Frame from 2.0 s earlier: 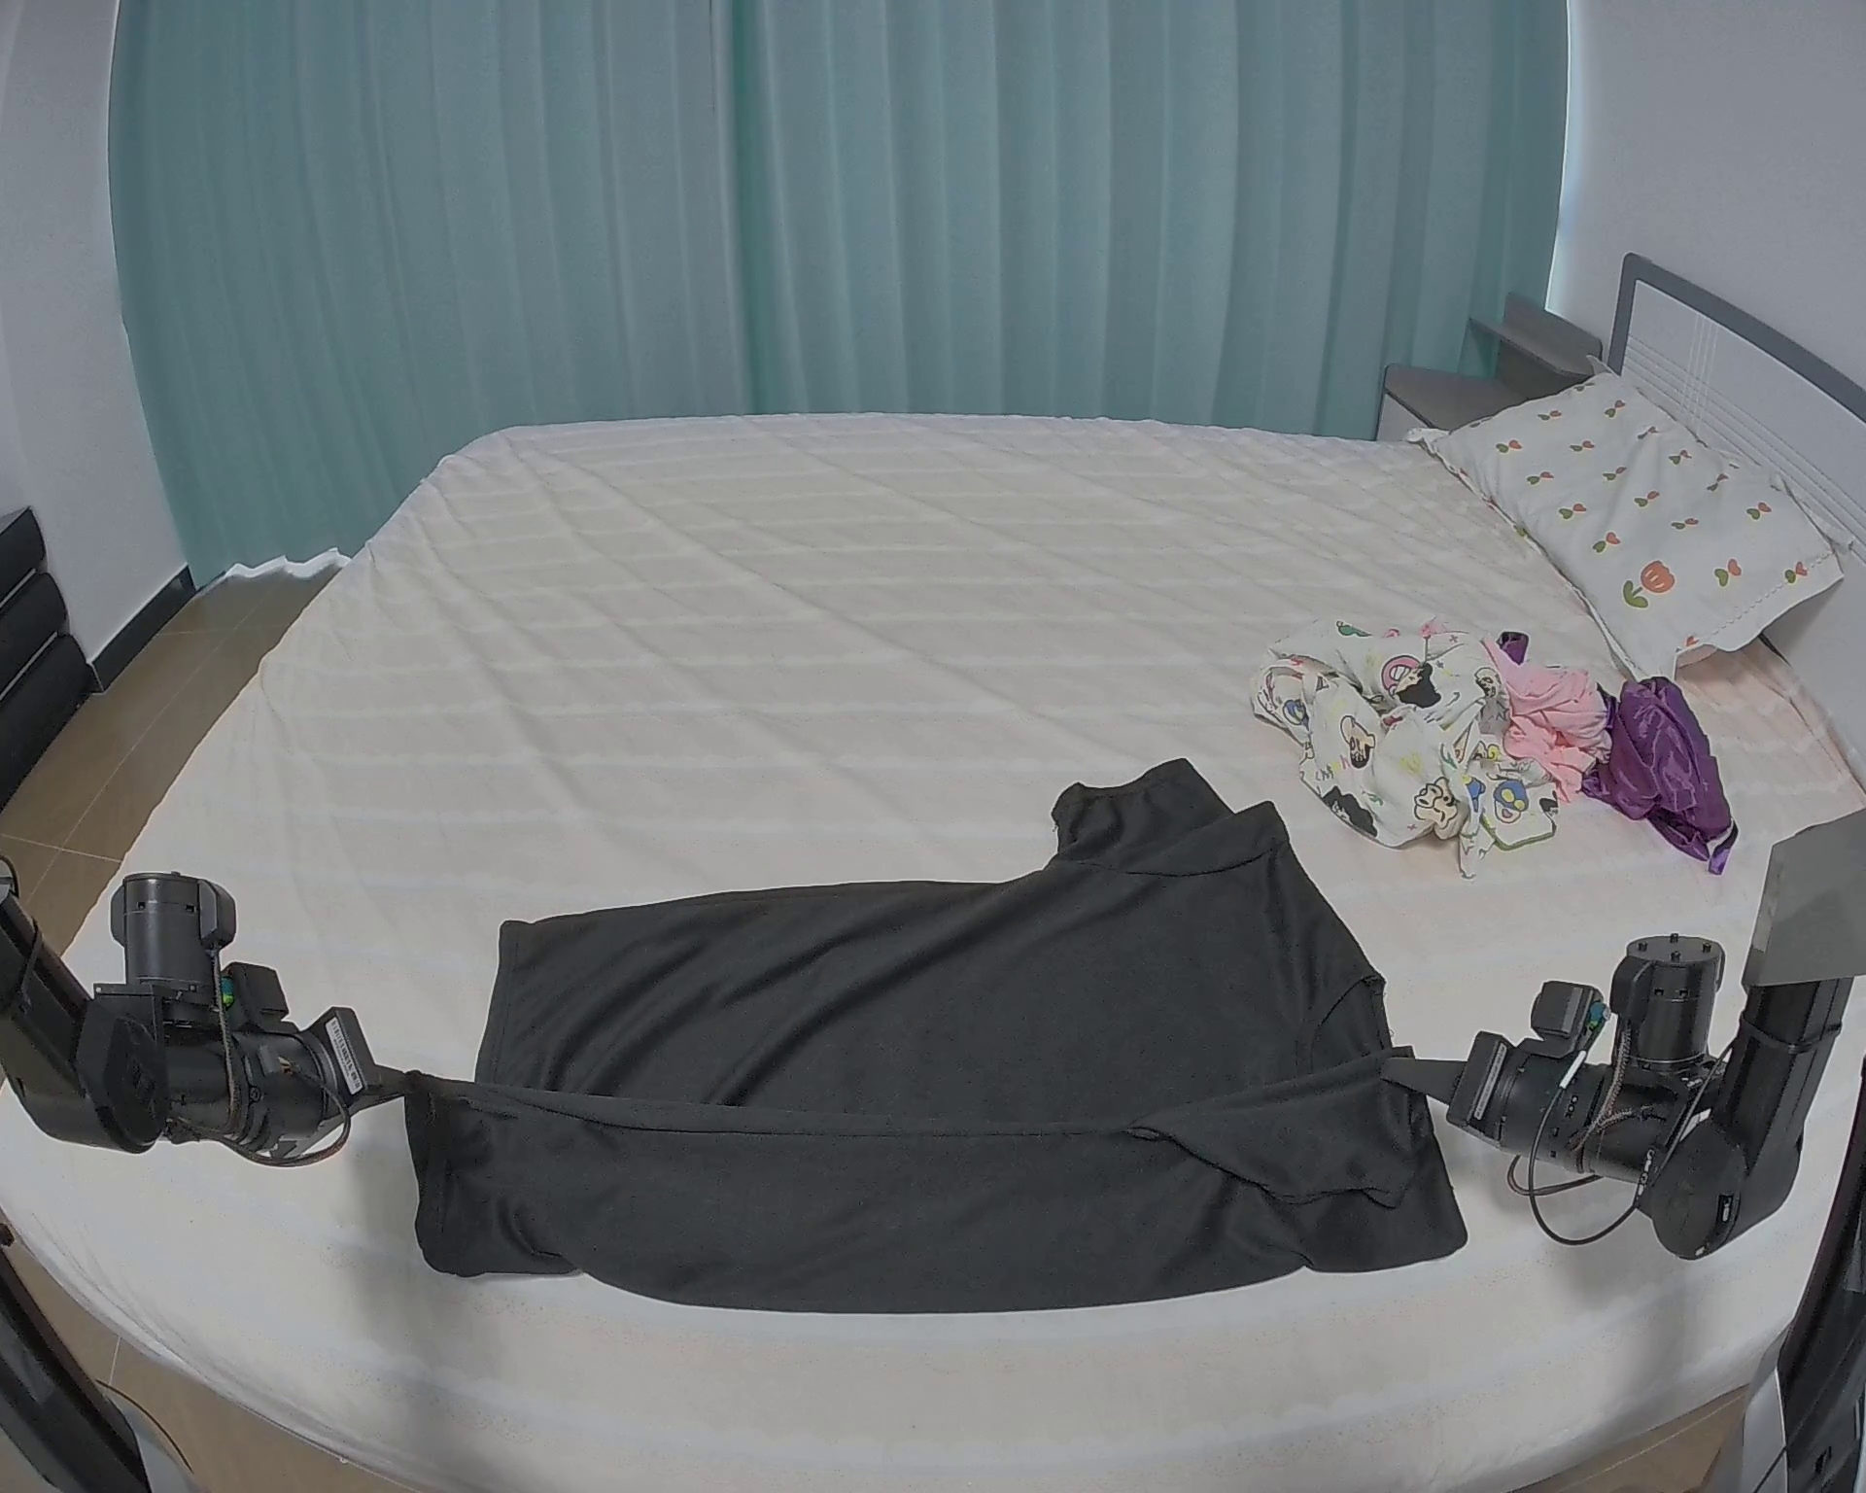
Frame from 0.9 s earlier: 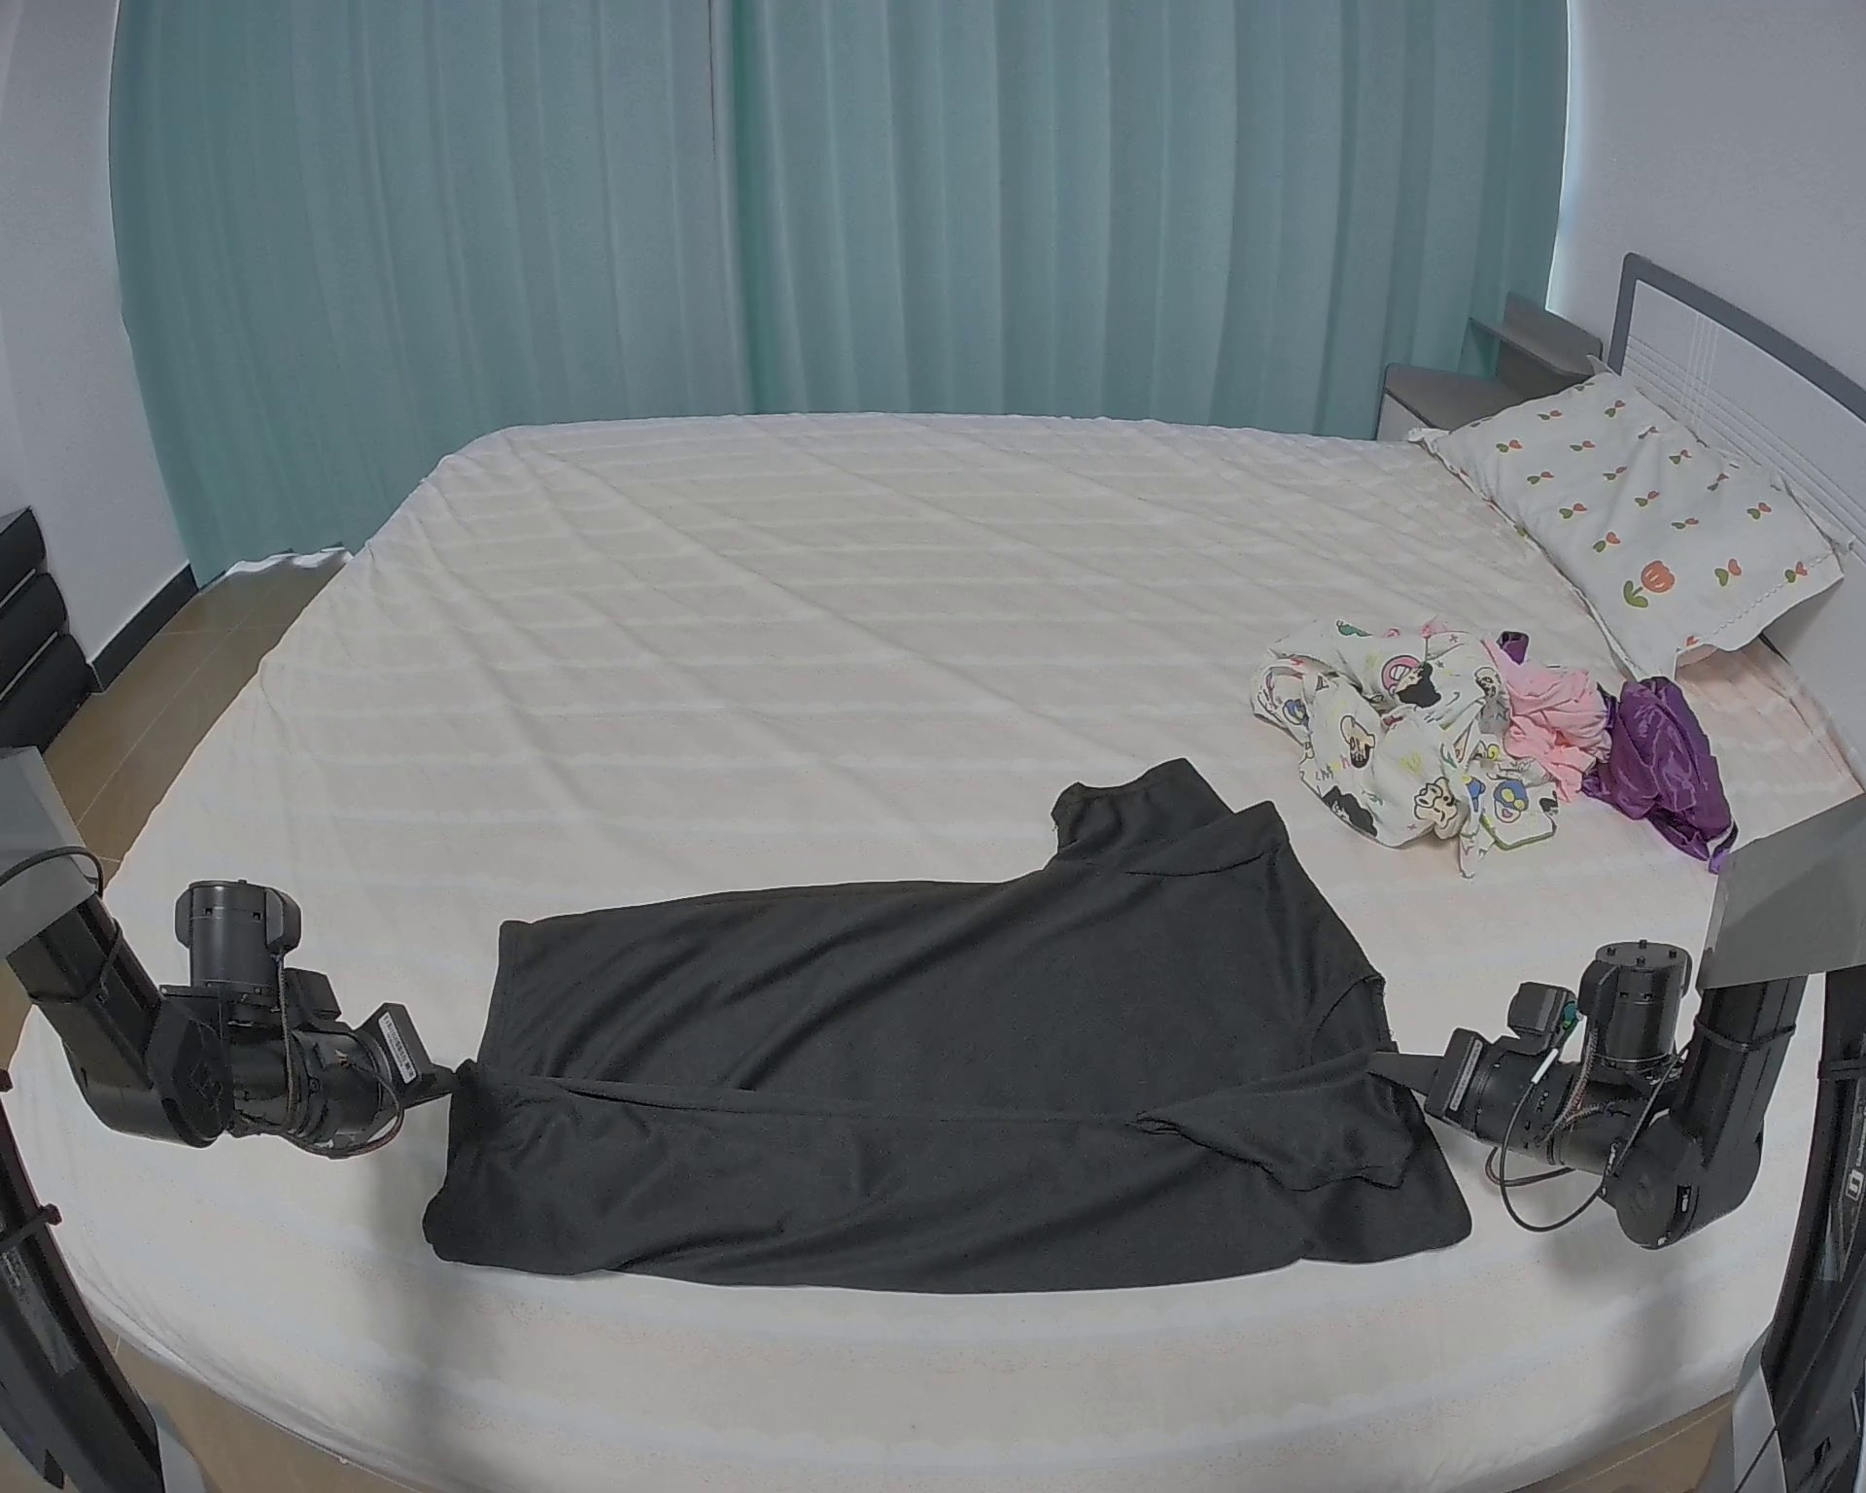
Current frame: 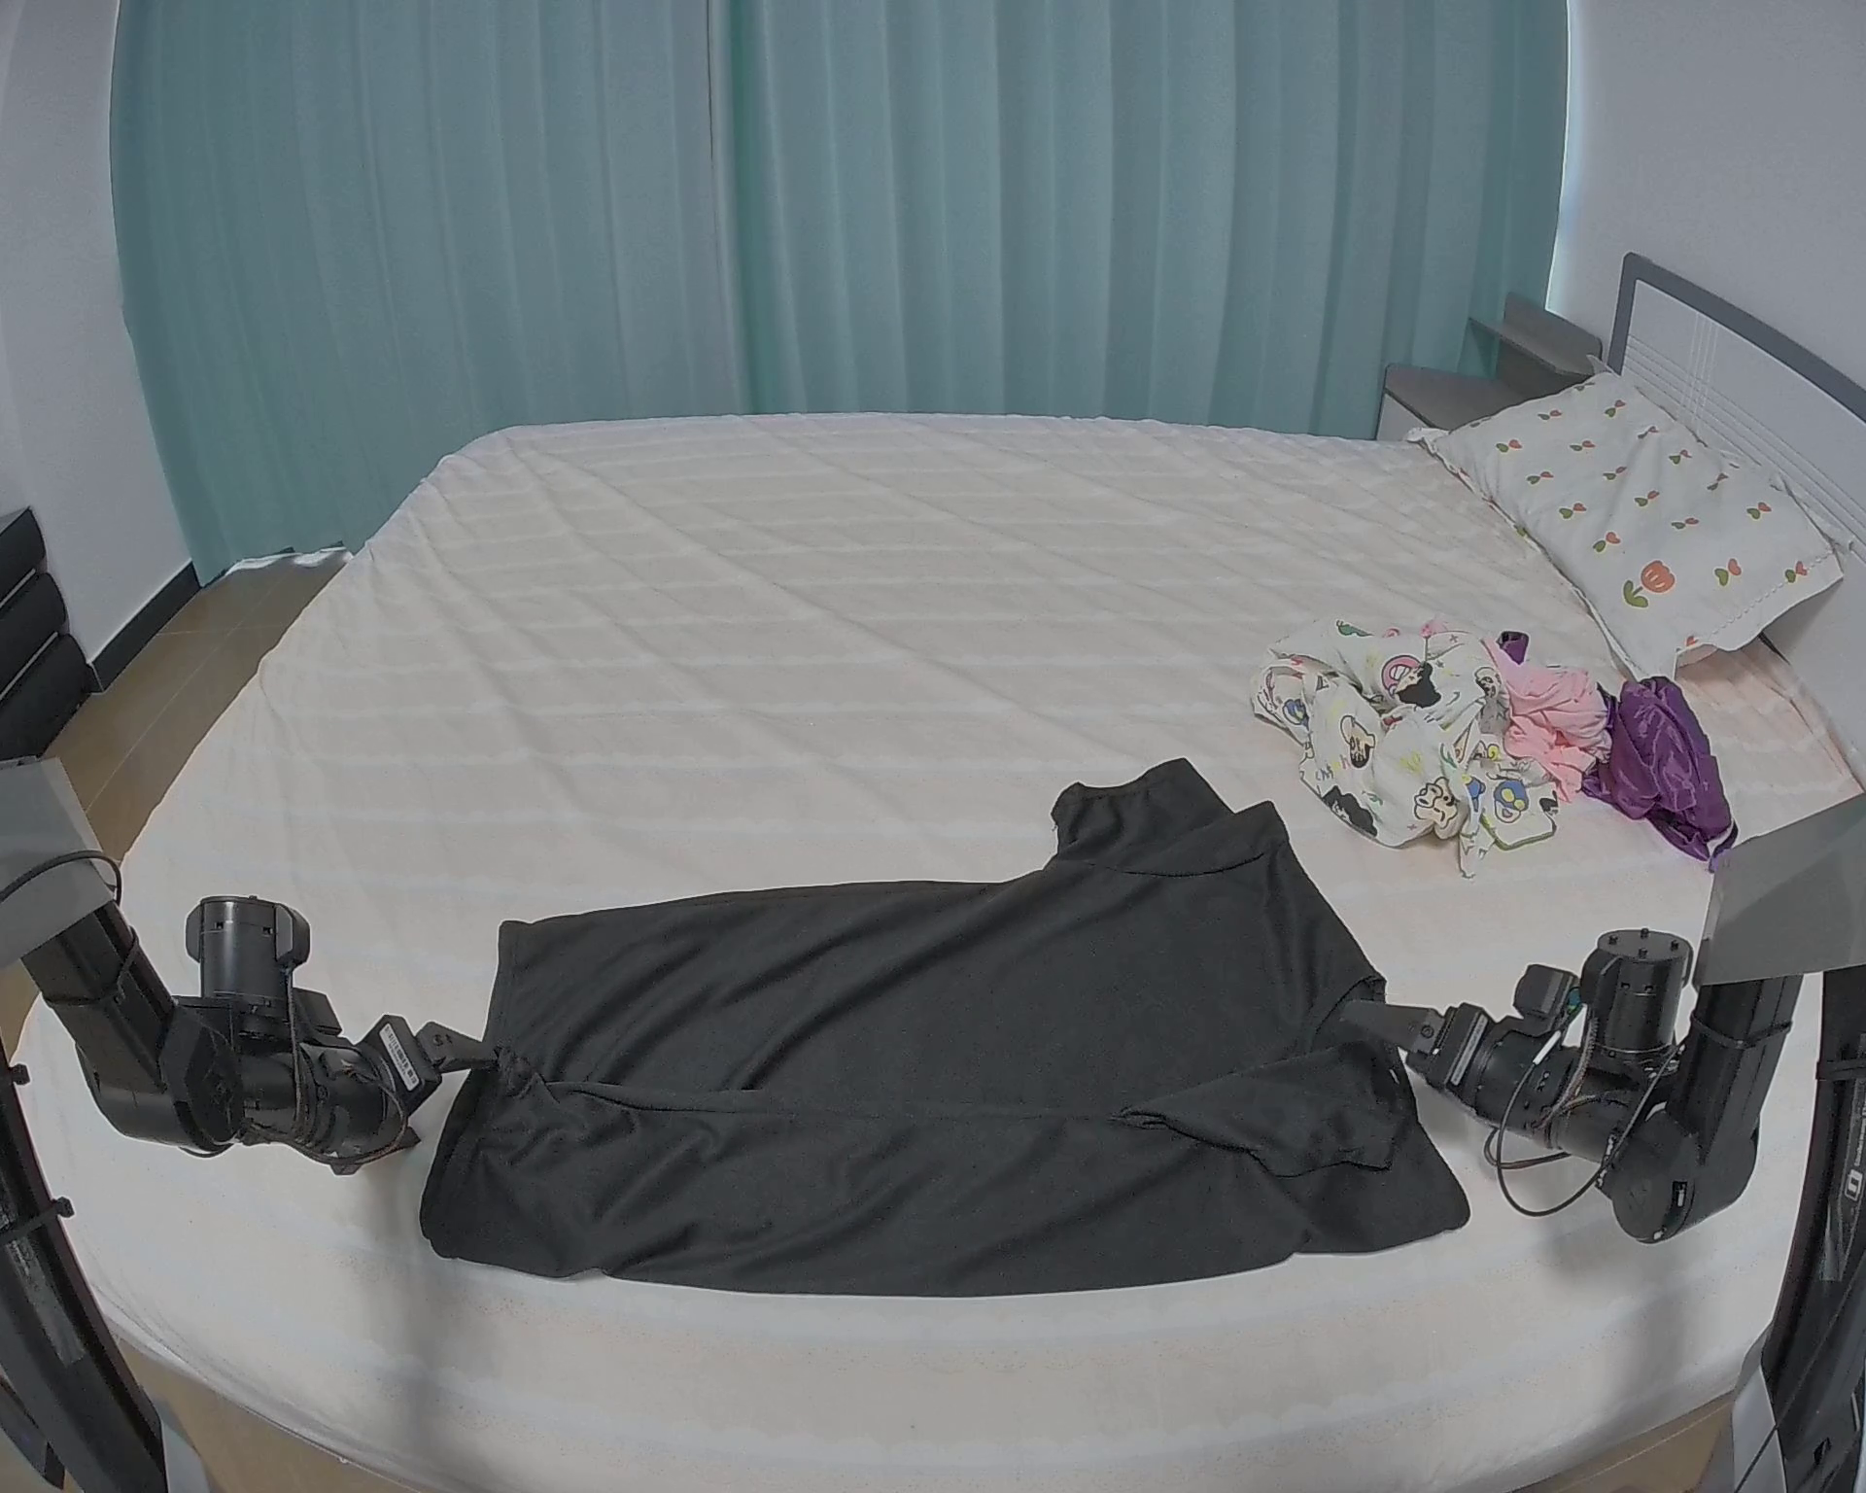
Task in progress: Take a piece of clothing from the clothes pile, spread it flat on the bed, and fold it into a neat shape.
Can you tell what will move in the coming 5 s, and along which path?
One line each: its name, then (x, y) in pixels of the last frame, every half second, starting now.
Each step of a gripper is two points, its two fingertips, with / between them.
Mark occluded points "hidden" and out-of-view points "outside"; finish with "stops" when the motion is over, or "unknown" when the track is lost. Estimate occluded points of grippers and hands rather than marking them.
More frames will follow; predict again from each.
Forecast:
robot's right gripper: (1355, 1002)/(1414, 1048) (1395, 1005)/(1448, 1095) (1353, 1093)/(1409, 1186) (1305, 1062)/(1361, 1158) (1331, 1122)/(1335, 1126) (1337, 1094)/(1340, 1098) (1345, 1088)/(1349, 1093) (1354, 1045)/(1358, 1050) (1389, 1074)/(1393, 1079) (1351, 1077)/(1453, 1147) (1318, 1051)/(1419, 1111)

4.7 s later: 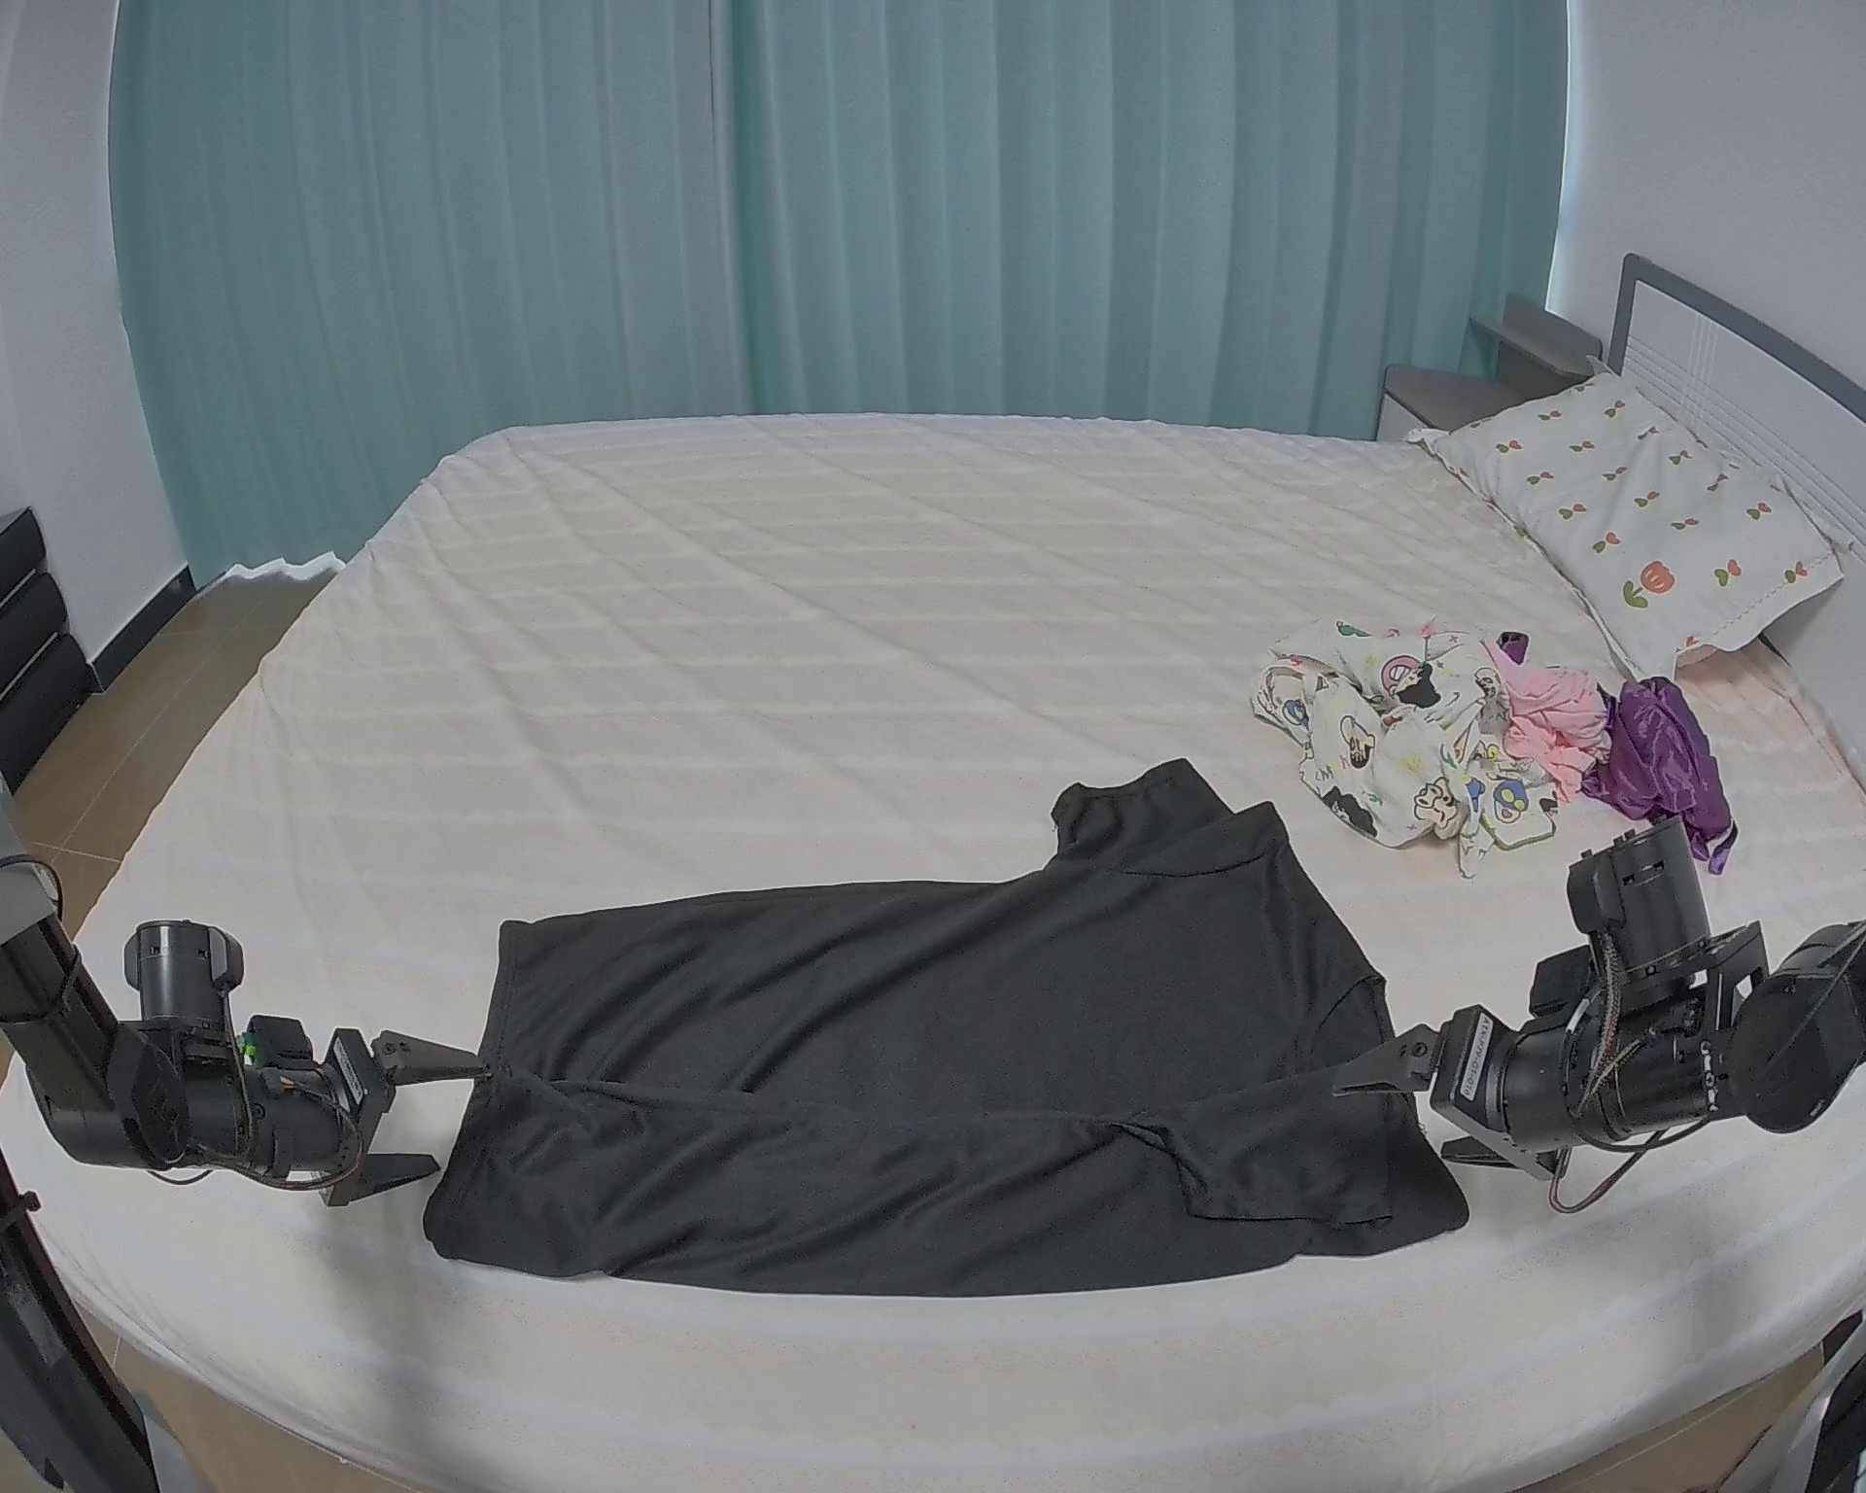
black T-shirt: (974, 1070) (974, 1070) (974, 1070) (974, 1070) (974, 1070) (974, 1070) (974, 1059) (977, 1009) stops
robot's left gripper: (436, 1161)/(481, 1067) (436, 1160)/(482, 1067) (437, 1162)/(482, 1067) (437, 1161)/(482, 1066) (427, 1149)/(474, 1055) (398, 1159)/(471, 1083) (408, 1229)/(480, 1140) (426, 1232)/(500, 1135) (478, 1204)/(550, 1097) (506, 1156)/(525, 1126) (486, 1133)/(490, 1126)
robot's right gripper: (1345, 1073)/(1448, 1140) (1306, 1039)/(1403, 1097) (1313, 1050)/(1363, 1081) (1365, 1056)/(1370, 1060) (1330, 1023)/(1412, 1091) (1353, 1024)/(1433, 1093) (1369, 1049)/(1442, 1132) (1362, 1074)/(1436, 1155) (1334, 1103)/(1413, 1182) (1304, 1139)/(1389, 1212) (1289, 1102)/(1371, 1183)

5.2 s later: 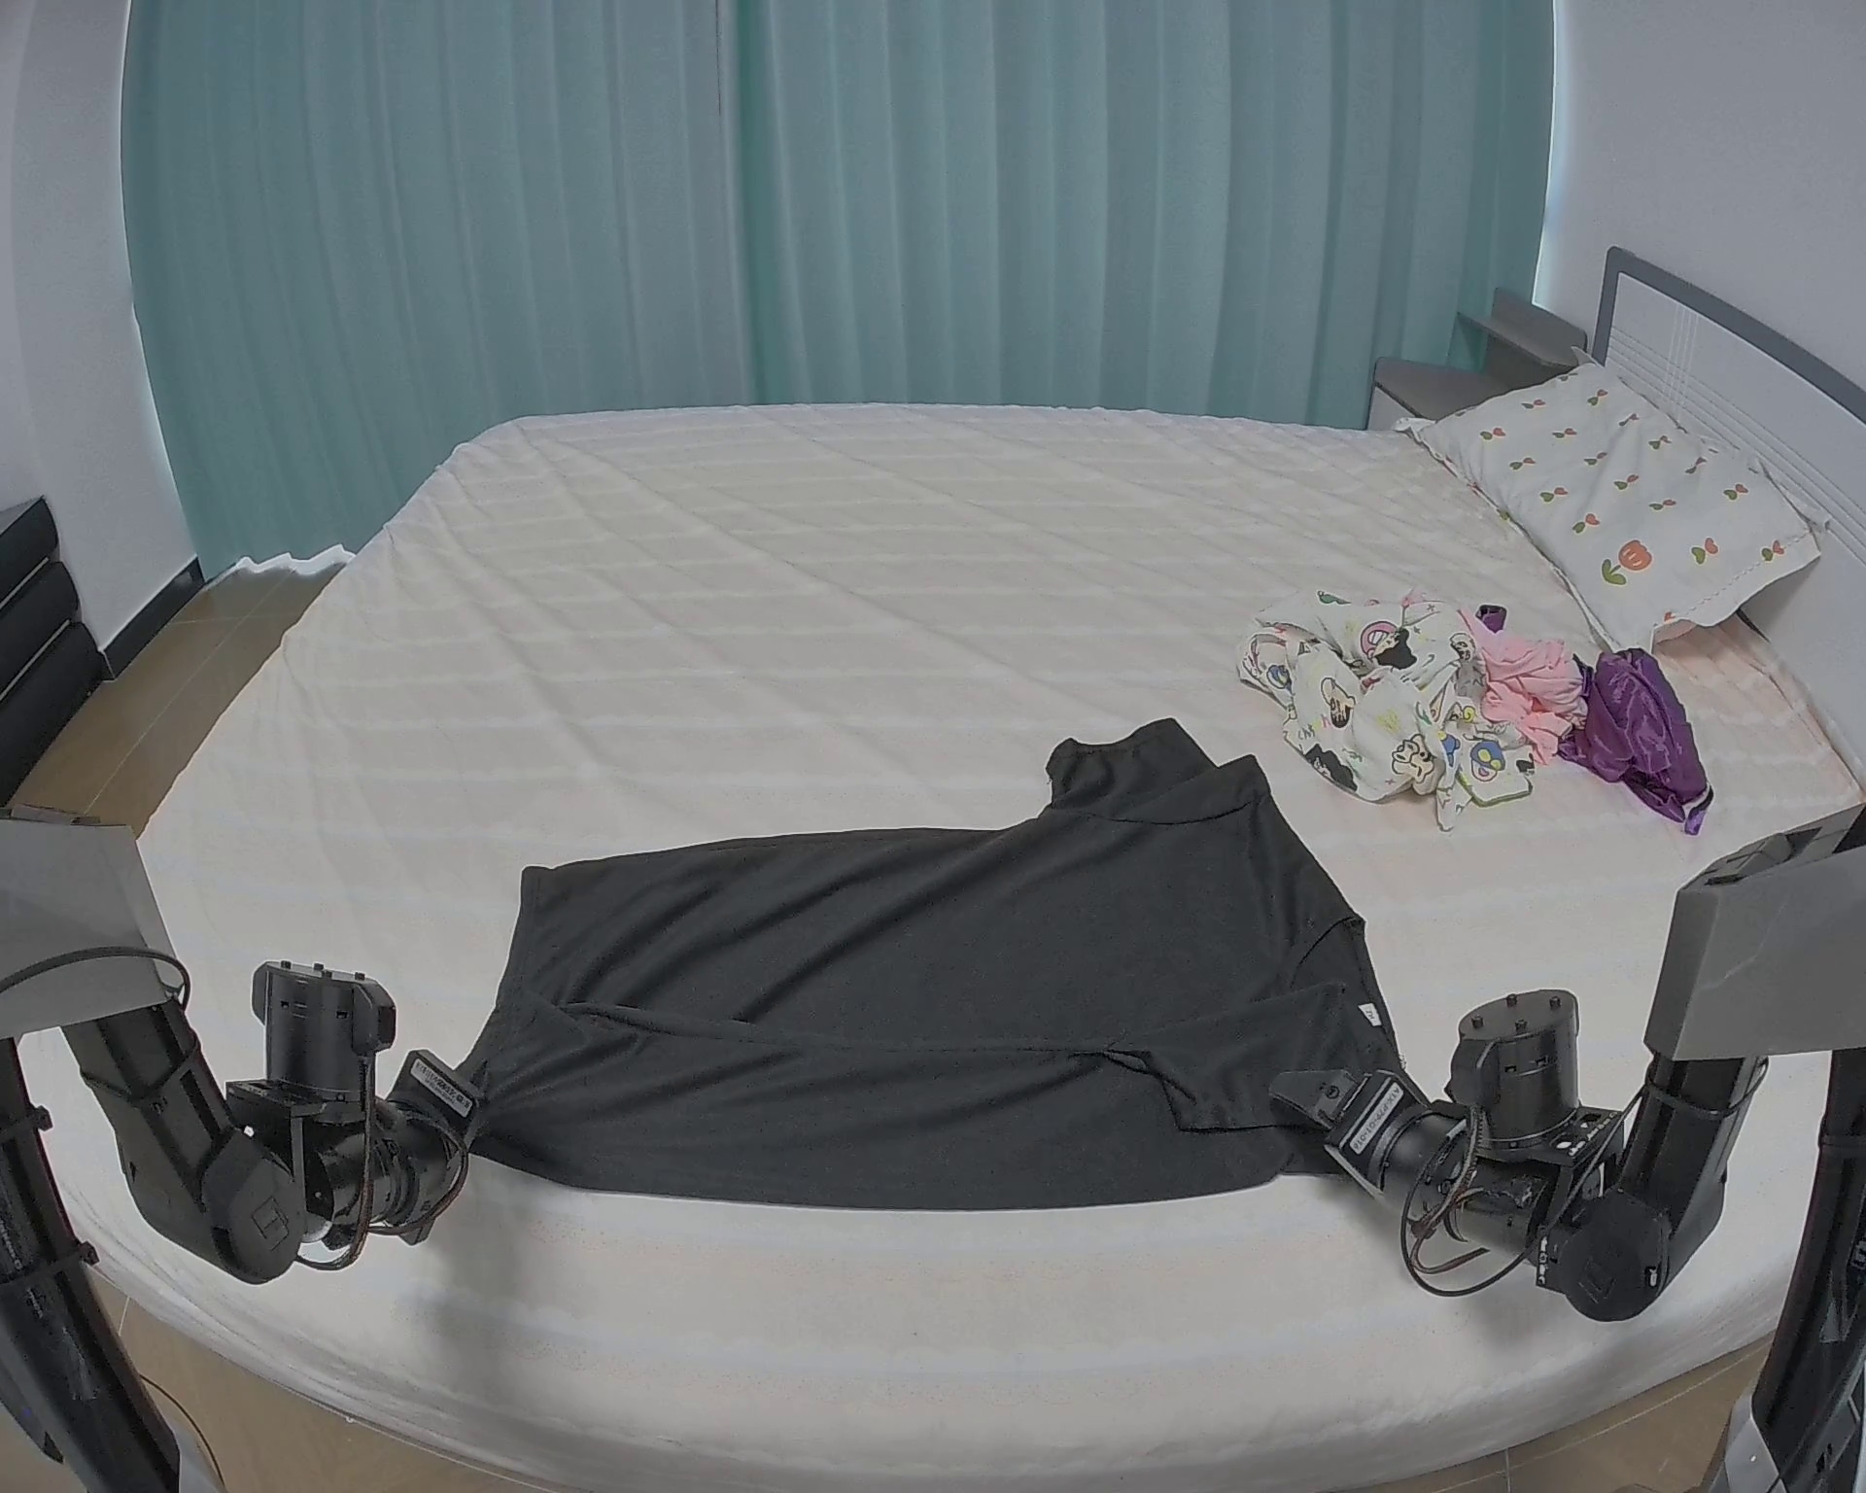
black T-shirt: (974, 1000) (972, 1002) (968, 1006) (953, 1035) (939, 1069) stops
robot's left gripper: (478, 1132)/(481, 1124) (478, 1133)/(482, 1125) (465, 1134)/(469, 1127) (430, 1139)/(435, 1132) (416, 1200)/(421, 1194) (369, 1220)/(444, 1127) (366, 1092)/(443, 1003) (418, 1062)/(504, 1003) (436, 1072)/(525, 1016) (464, 1064)/(496, 1048) (448, 1046)/(453, 1042)
robot's right gripper: (1284, 1076)/(1362, 1158) (1307, 1077)/(1339, 1112) (1343, 1125)/(1348, 1130) (1366, 1147)/(1372, 1151) (1358, 1193)/(1364, 1196) (1316, 1177)/(1412, 1224) (1366, 1156)/(1463, 1199) (1389, 1158)/(1481, 1199) (1406, 1119)/(1493, 1166) (1387, 1104)/(1475, 1148) (1315, 1054)/(1403, 1090)

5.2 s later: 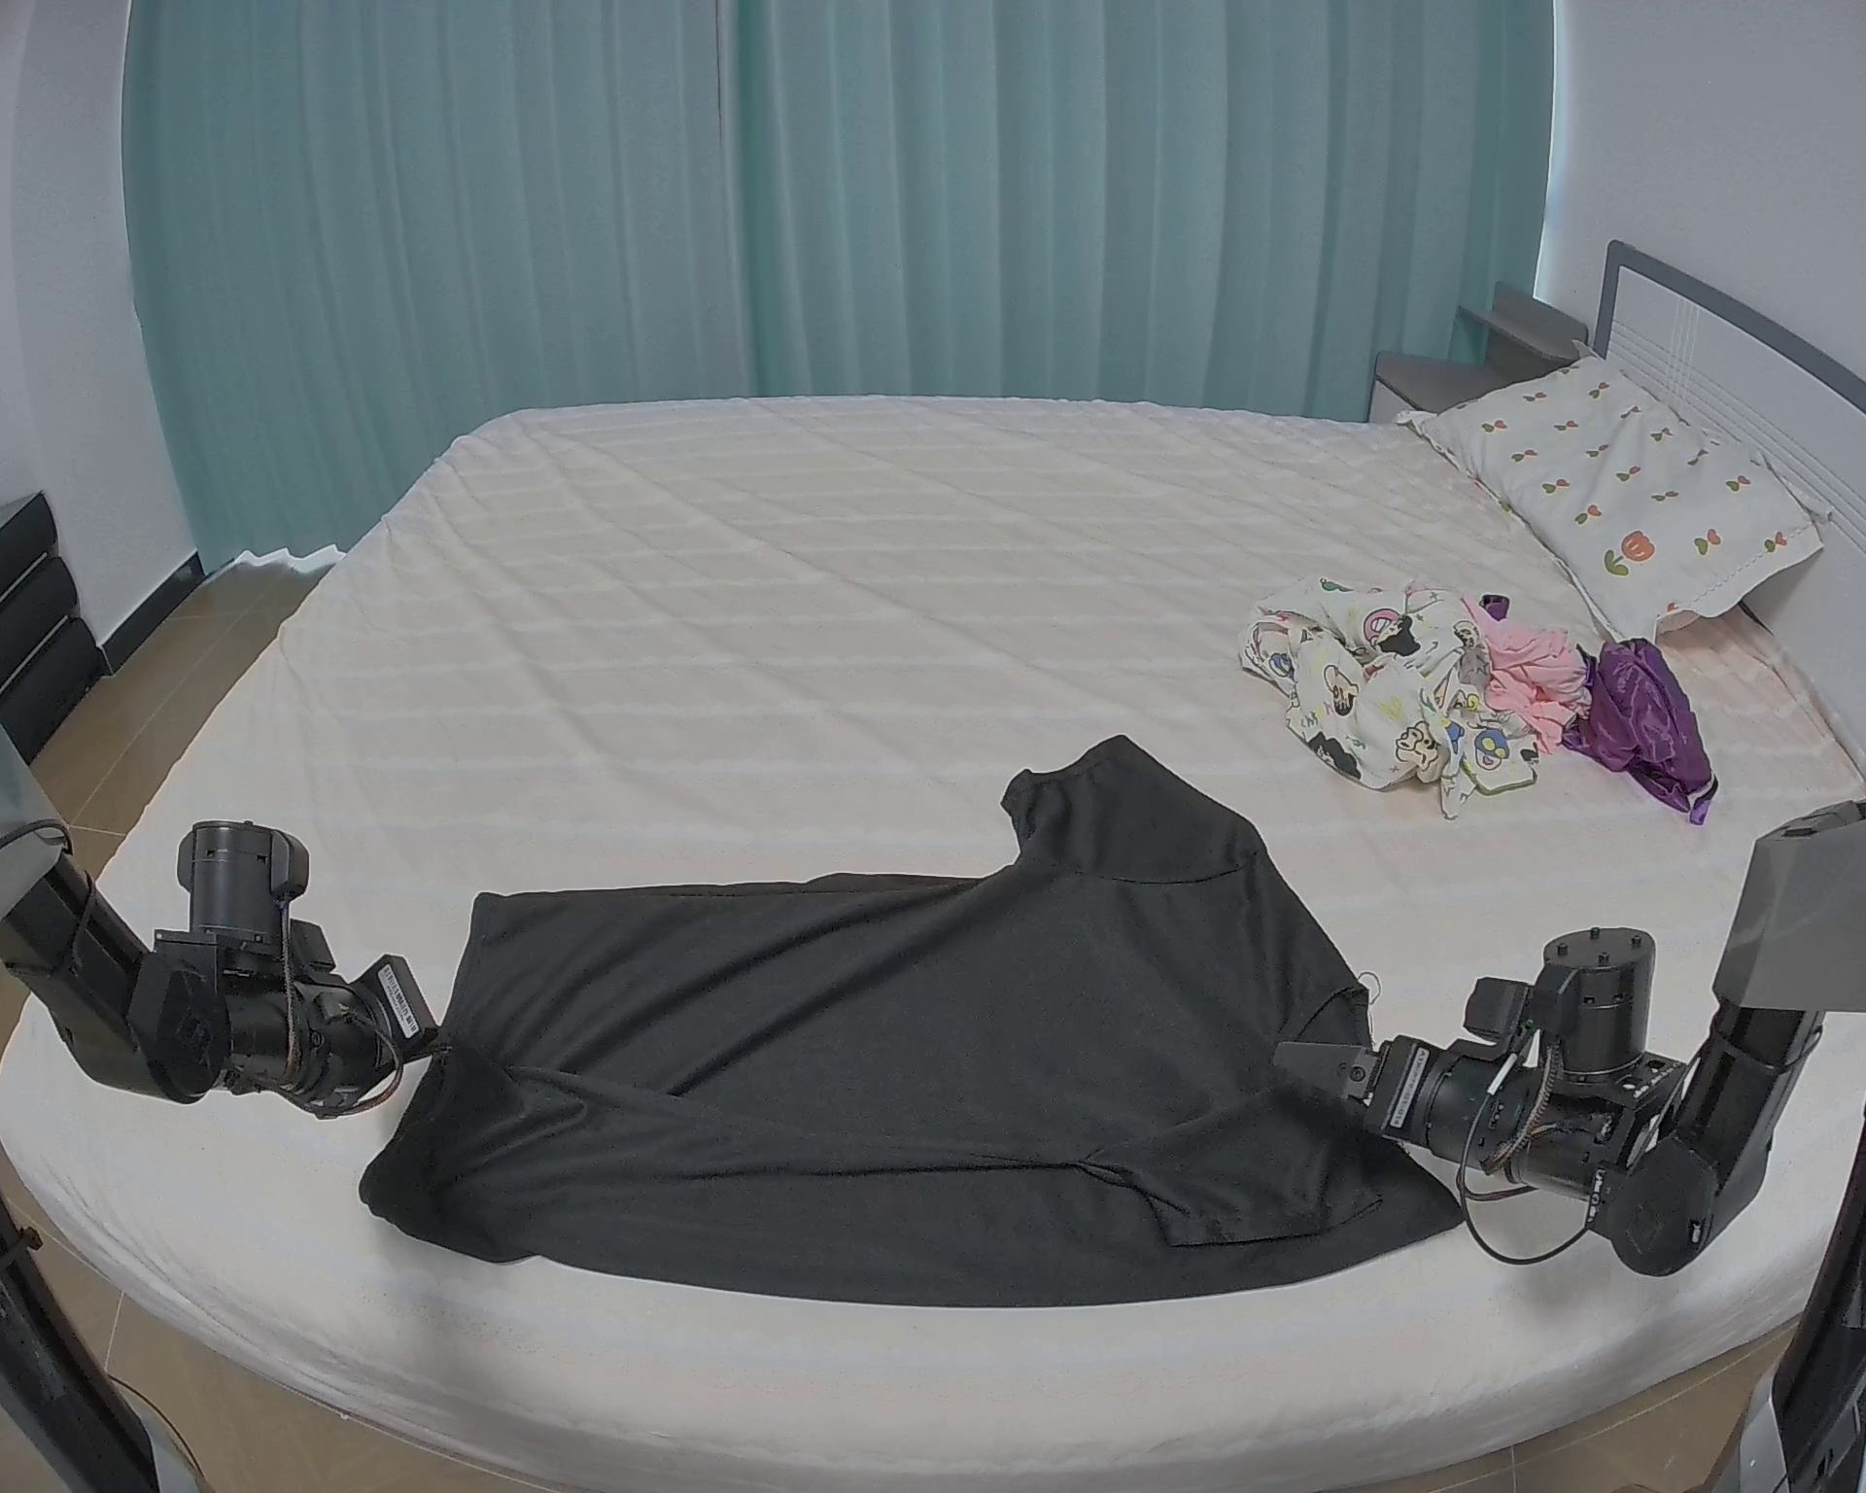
robot's left gripper: (440, 1042)/(445, 1038) (431, 1041)/(436, 1036) (430, 1036)/(521, 983) (458, 1060)/(529, 1025) (444, 1056)/(450, 1053) (426, 1067)/(432, 1063) (426, 1063)/(432, 1060) (422, 1069)/(428, 1066) (411, 1086)/(438, 1068) (357, 1078)/(443, 1004) (333, 1027)/(410, 937)
robot's right gripper: (1287, 1043)/(1375, 1076) (1273, 1053)/(1361, 1082) (1269, 1060)/(1358, 1089) (1268, 1059)/(1357, 1087) (1272, 1053)/(1359, 1081) (1254, 1056)/(1336, 1080) (1302, 1070)/(1307, 1071) (1318, 1017)/(1322, 1019) (1296, 1020)/(1307, 1025) (1325, 950)/(1397, 986) (1355, 924)/(1419, 972)

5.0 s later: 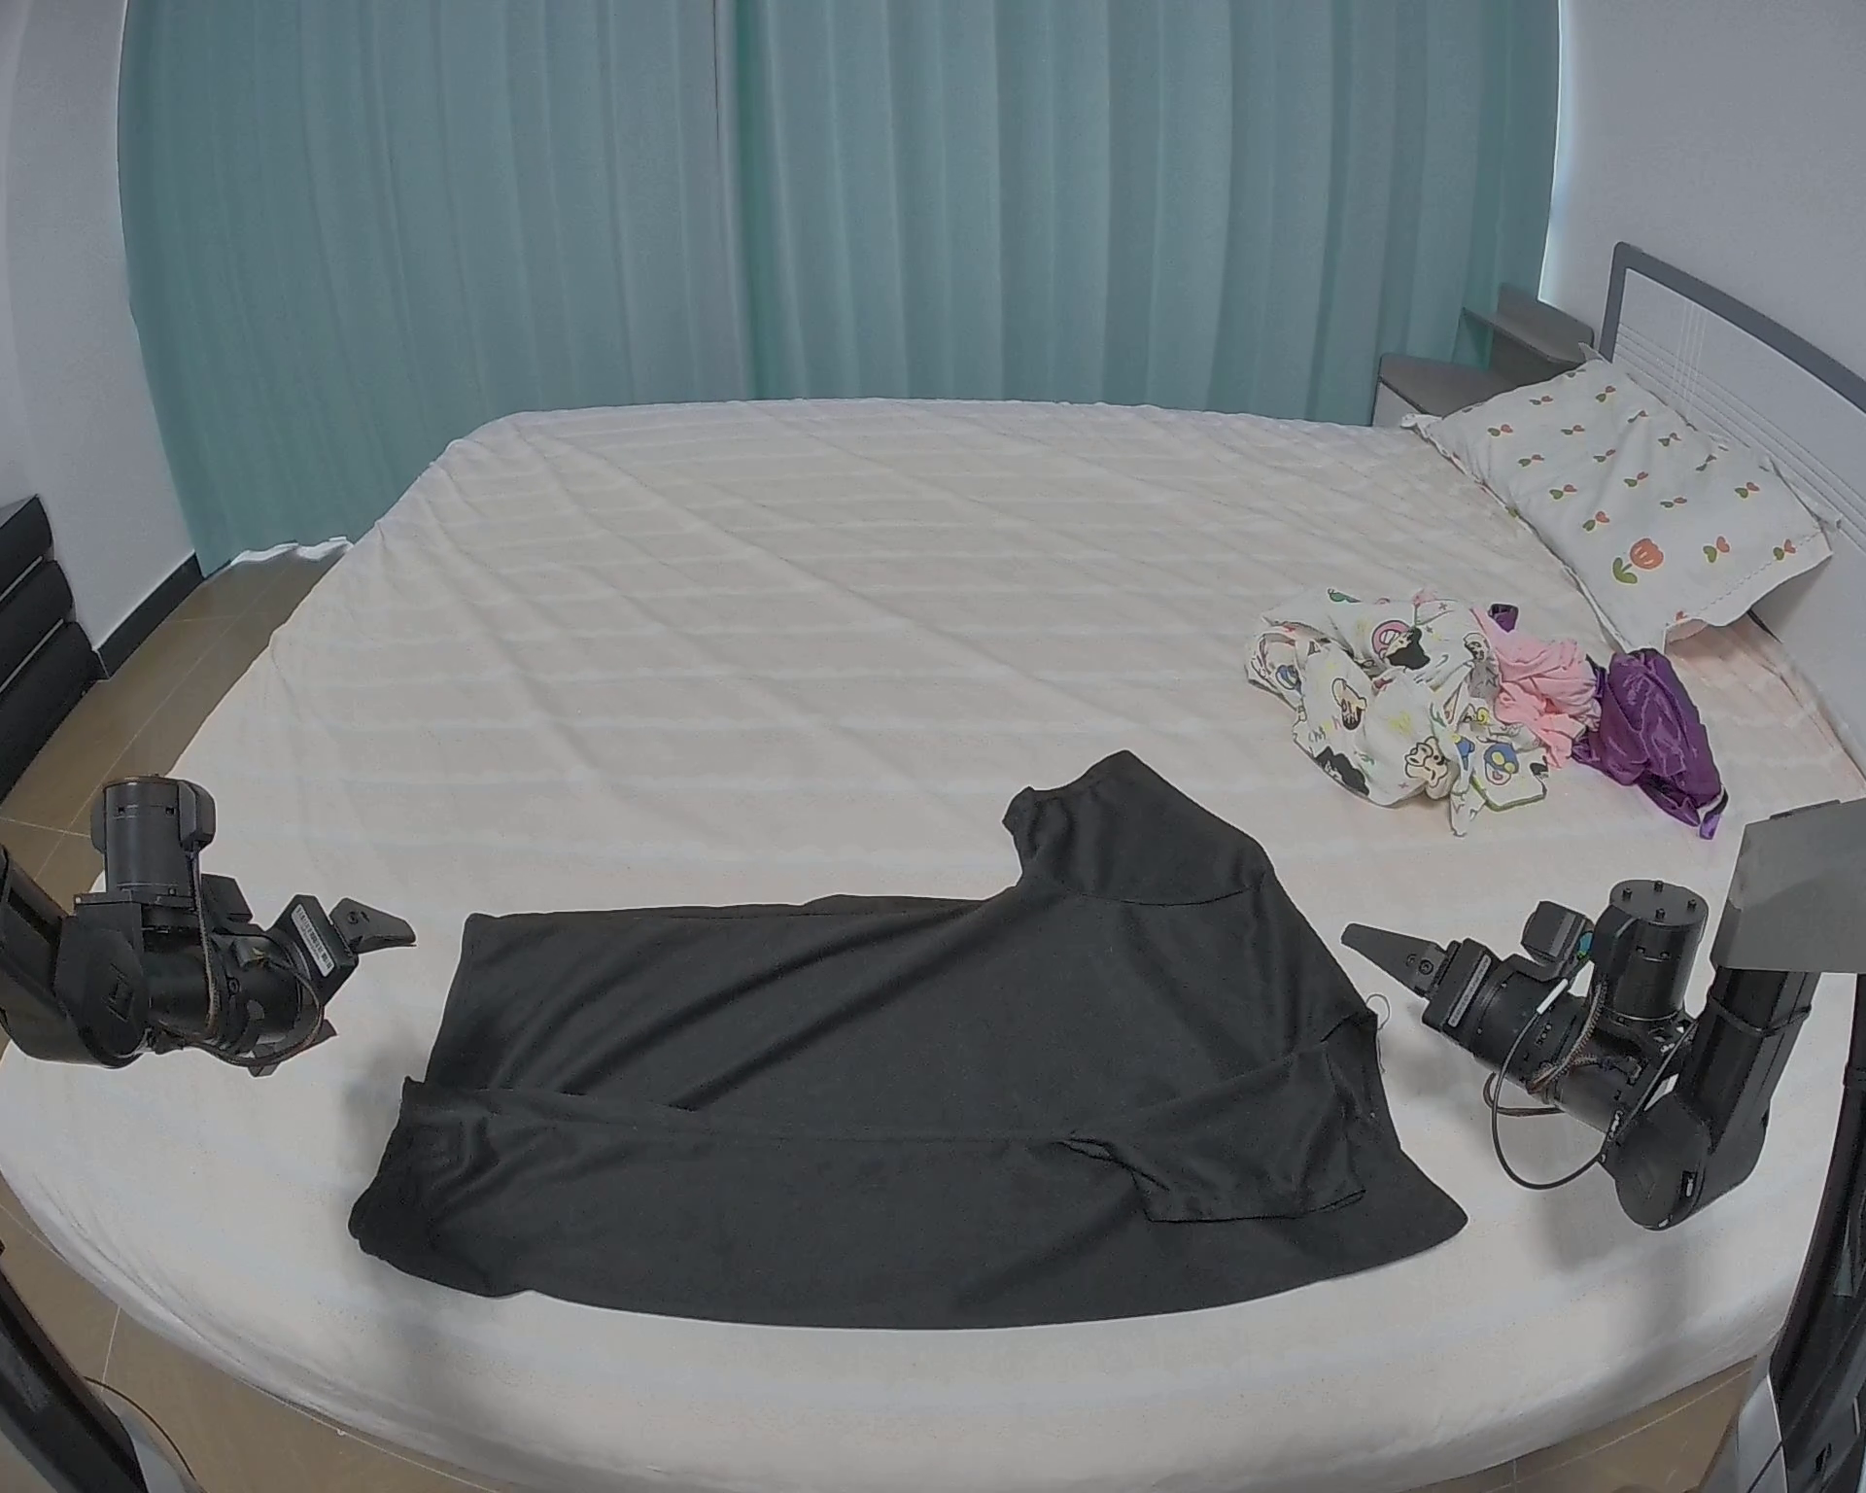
robot's left gripper: (333, 1027)/(410, 937) (382, 978)/(463, 893) (447, 959)/(535, 890) (486, 946)/(508, 930) (482, 935)/(487, 931) (473, 926)/(479, 922) (472, 927)/(477, 923) (463, 922)/(468, 918) (421, 891)/(426, 886) (409, 865)/(414, 860) (404, 921)/(409, 917)
robot's right gripper: (1355, 924)/(1419, 972) (1351, 927)/(1415, 975) (1349, 934)/(1413, 981) (1334, 933)/(1401, 982) (1278, 862)/(1350, 917) (1220, 800)/(1299, 855) (1183, 813)/(1265, 862) (1237, 842)/(1242, 845) (1263, 807)/(1268, 810) (1284, 812)/(1289, 816) (1310, 857)/(1315, 861)

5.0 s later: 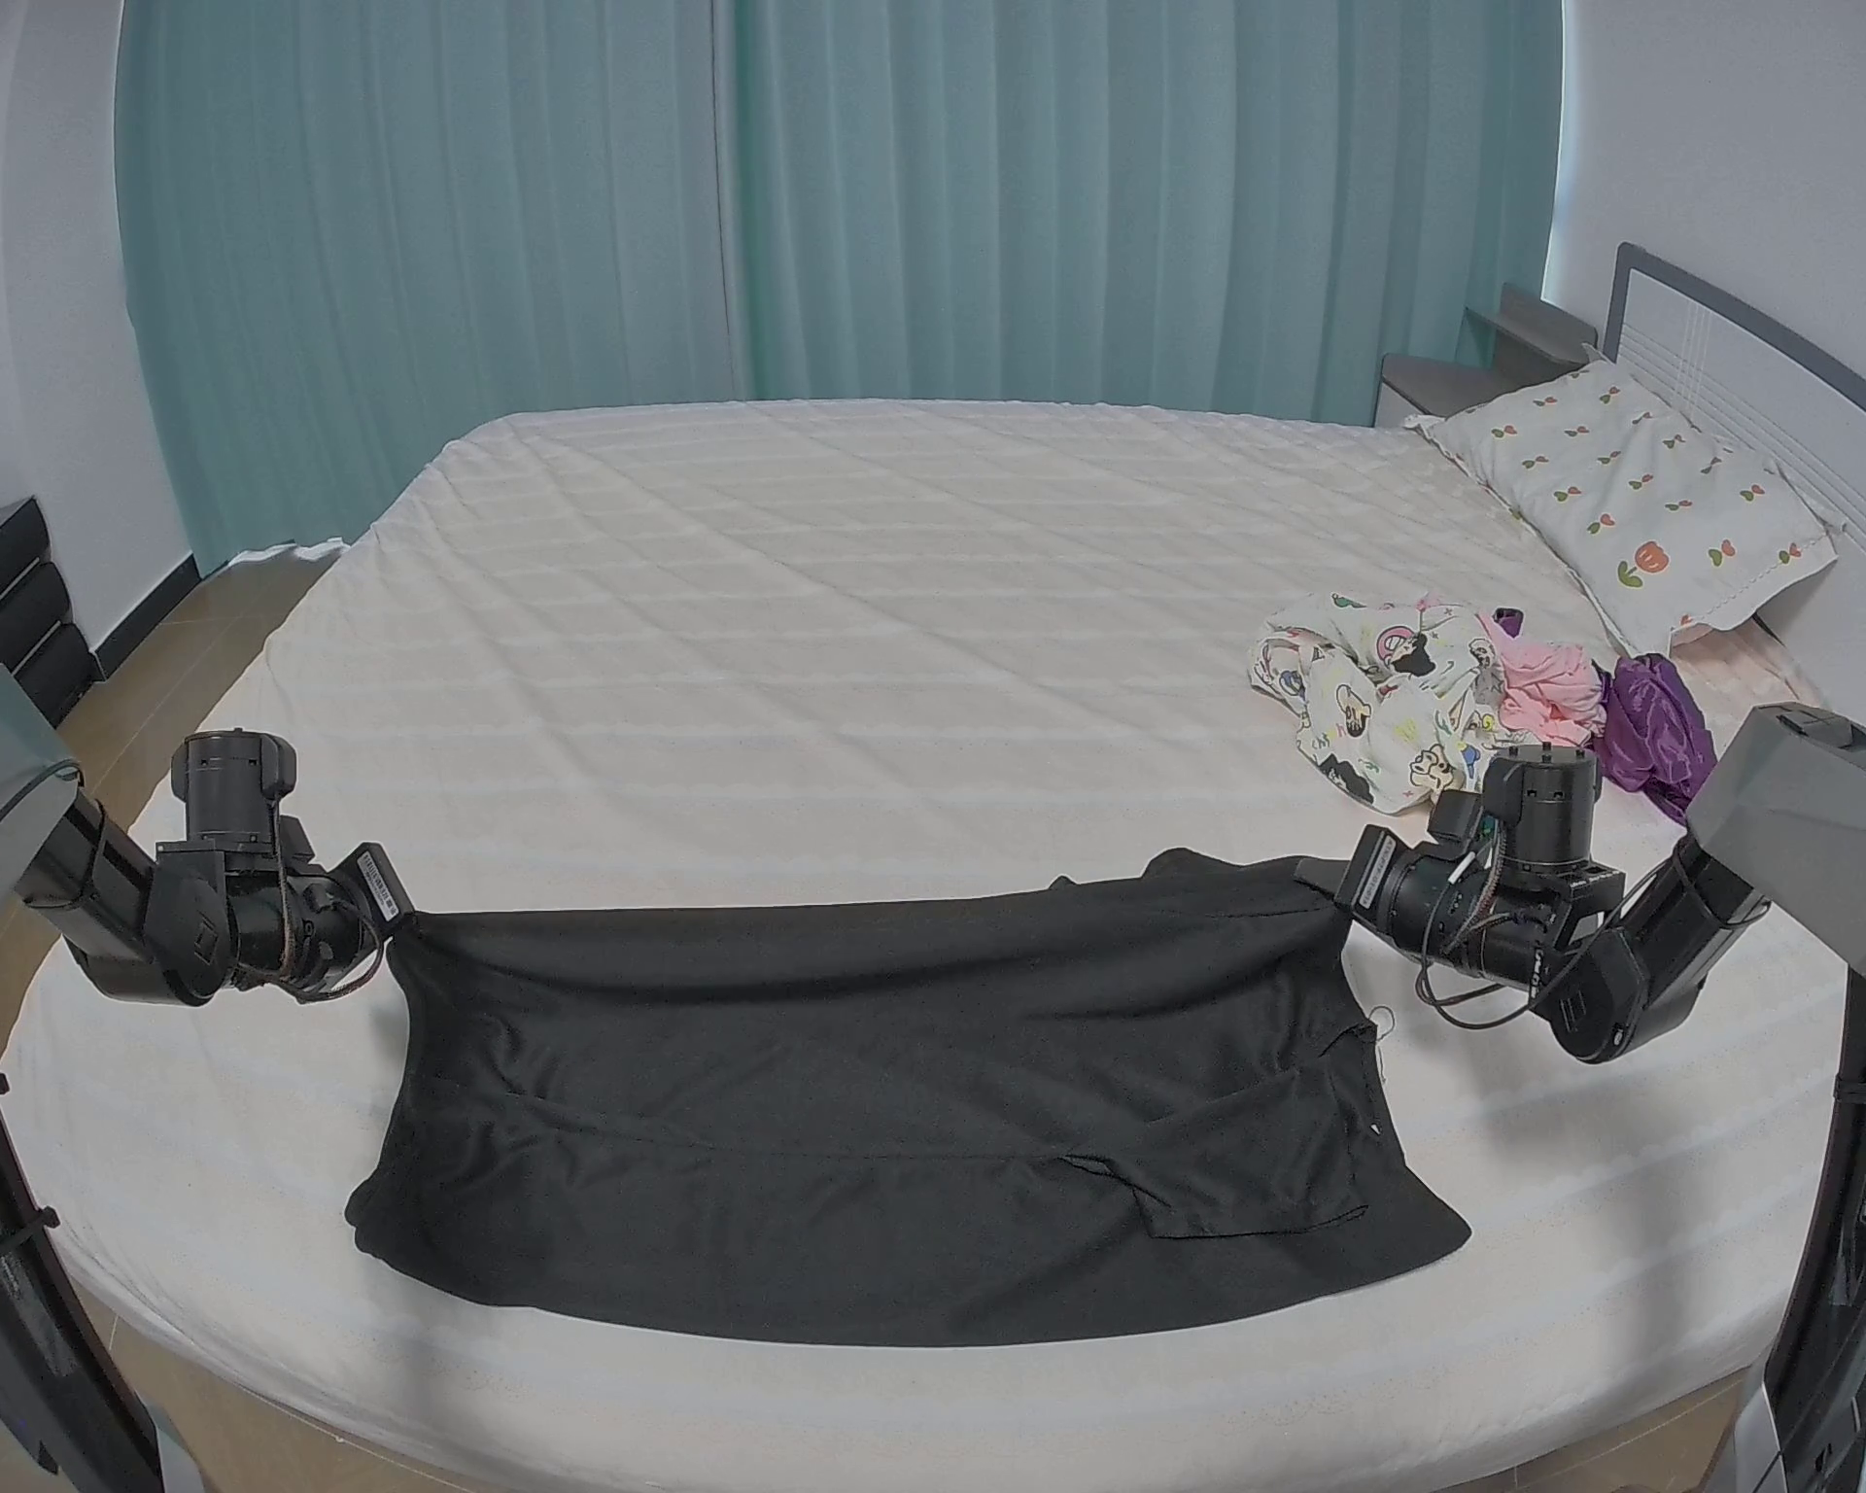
black T-shirt: (913, 1108) (907, 1152) (901, 1158) (894, 1107) (897, 1108) (903, 1136) (902, 1155) stops
robot's left gripper: (404, 921)/(409, 917) (392, 1024)/(397, 1021) (361, 1020)/(366, 1017) (368, 897)/(372, 892) (388, 913)/(392, 908) (371, 981)/(375, 976) (374, 1055)/(378, 1051) (369, 1103)/(390, 1081) (328, 1131)/(389, 1045) (355, 1133)/(379, 1015) (416, 1189)/(447, 1074)
robot's right gripper: (1310, 857)/(1315, 861) (1332, 980)/(1337, 982) (1330, 981)/(1336, 983) (1318, 825)/(1323, 829) (1312, 861)/(1317, 864) (1332, 940)/(1337, 943) (1344, 1036)/(1349, 1038) (1341, 1052)/(1356, 1057) (1341, 984)/(1422, 1019) (1257, 952)/(1336, 1000) (1253, 957)/(1329, 1008)

